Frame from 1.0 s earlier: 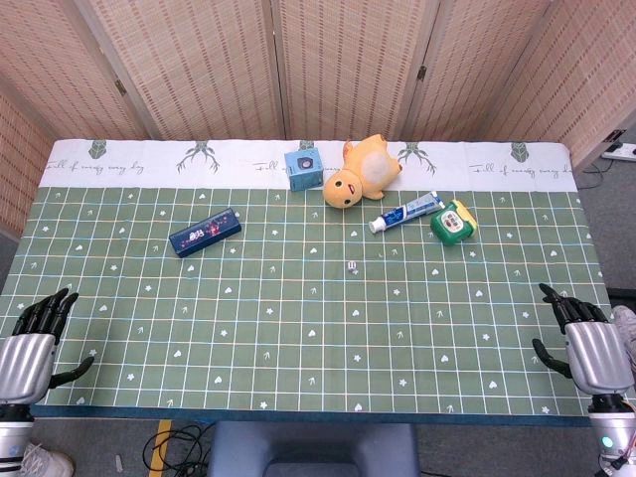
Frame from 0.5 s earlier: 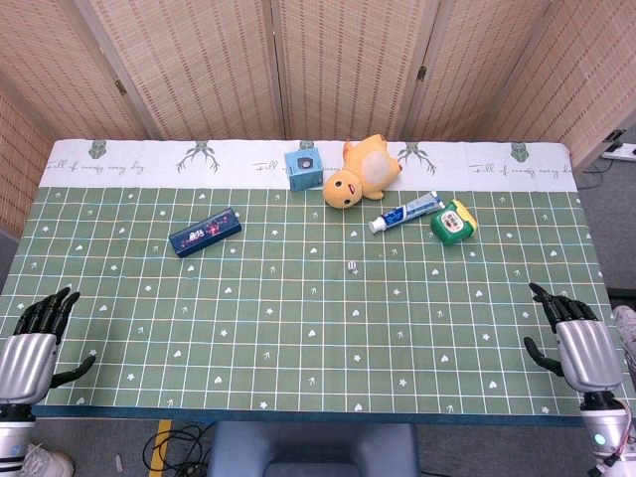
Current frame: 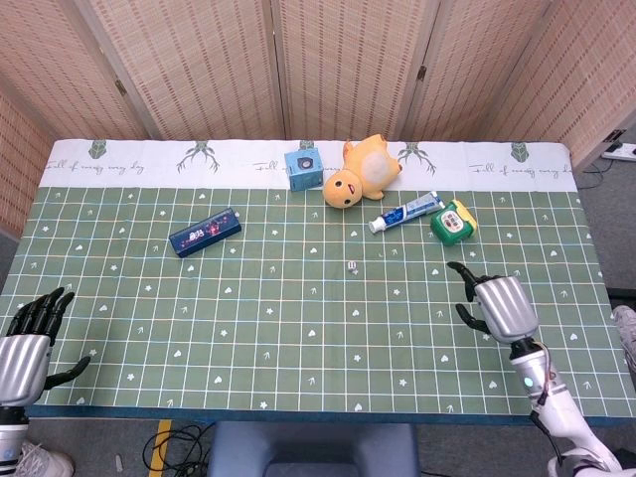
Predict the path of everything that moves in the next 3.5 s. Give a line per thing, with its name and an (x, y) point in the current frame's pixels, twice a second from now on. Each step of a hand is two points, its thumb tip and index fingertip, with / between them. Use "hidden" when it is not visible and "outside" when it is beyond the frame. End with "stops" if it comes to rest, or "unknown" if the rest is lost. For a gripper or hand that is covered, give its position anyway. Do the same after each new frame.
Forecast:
small white die: (352, 266) (352, 266) (352, 266) (352, 266) (351, 266) (335, 270) (324, 293) (323, 308)
left robot hand: (88, 359)/(74, 293) (79, 364)/(62, 298) (71, 367)/(51, 302) (62, 370)/(41, 305) (58, 371)/(37, 306) (62, 371)/(40, 306) (70, 367)/(50, 303) (75, 363)/(56, 299)
right robot hand: (458, 306)/(448, 263) (392, 280)/(381, 252) (362, 276)/(353, 252) (354, 272)/(349, 256) (351, 272)/(348, 260) (338, 272)/(330, 249) (380, 269)/(371, 215) (426, 271)/(414, 220)

